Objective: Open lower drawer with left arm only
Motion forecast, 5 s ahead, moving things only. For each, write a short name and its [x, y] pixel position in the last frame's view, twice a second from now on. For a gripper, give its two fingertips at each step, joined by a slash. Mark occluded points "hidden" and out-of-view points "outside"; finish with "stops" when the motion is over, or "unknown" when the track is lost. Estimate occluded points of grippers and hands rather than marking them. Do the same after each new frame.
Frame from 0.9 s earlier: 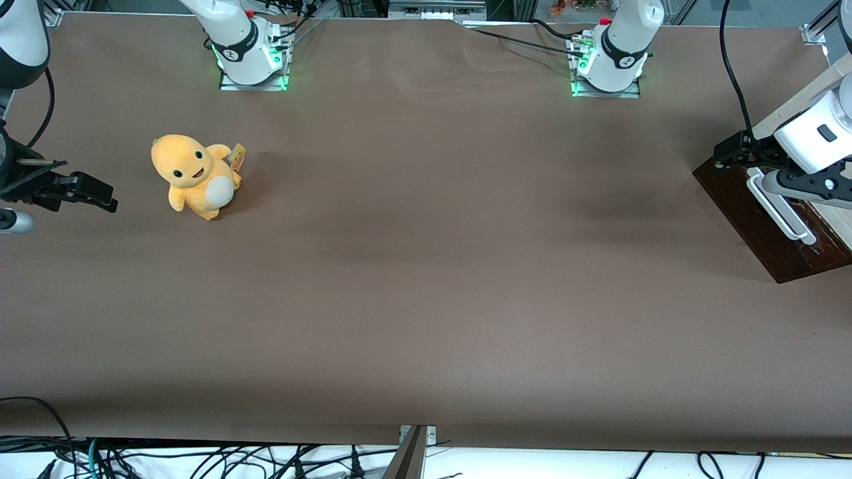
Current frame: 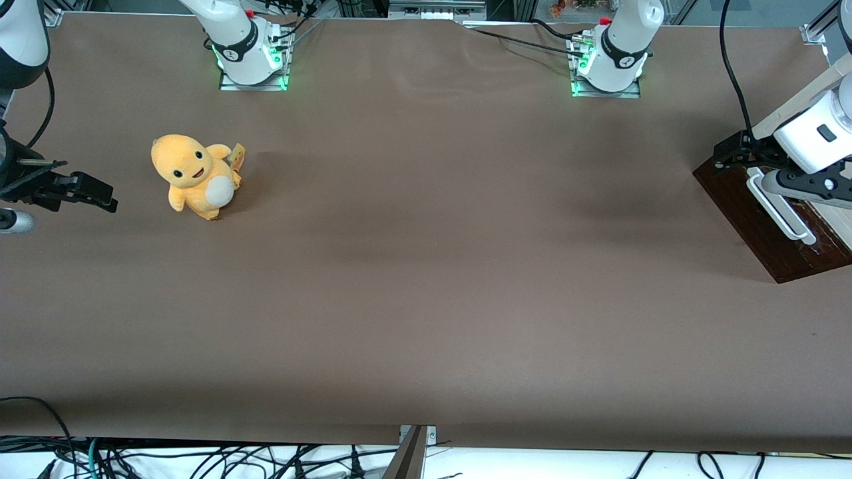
right gripper: [716, 165]/[715, 152] [716, 165]/[715, 152] [716, 165]/[715, 152] [715, 165]/[713, 152] [714, 165]/[712, 152] [739, 181]/[737, 170] [765, 198]/[763, 188] [777, 206]/[775, 197] [780, 211]/[779, 202] [780, 213]/[780, 204] [768, 219]/[768, 210]

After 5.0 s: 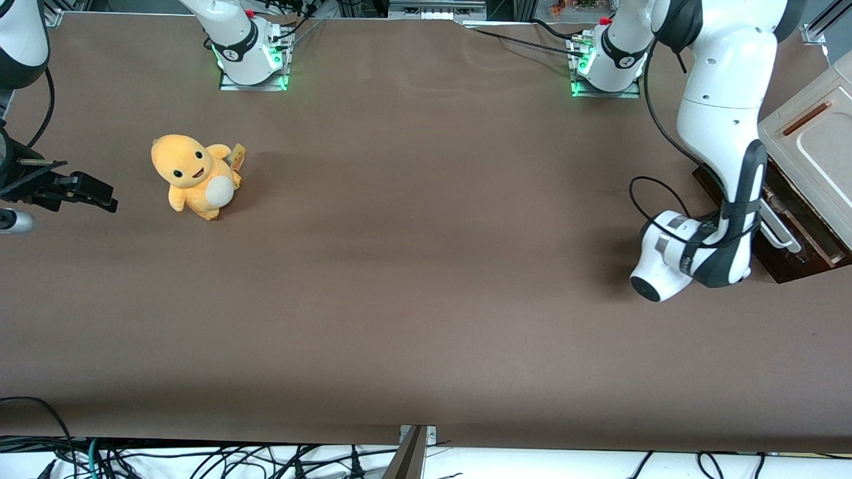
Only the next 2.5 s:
dark wooden drawer with white bar handle: [787, 202] [769, 211] stops
right gripper: [767, 220]/[767, 210] [749, 227]/[749, 218] [751, 231]/[751, 222] [746, 229]/[746, 219] [736, 223]/[737, 211] [726, 217]/[727, 203]

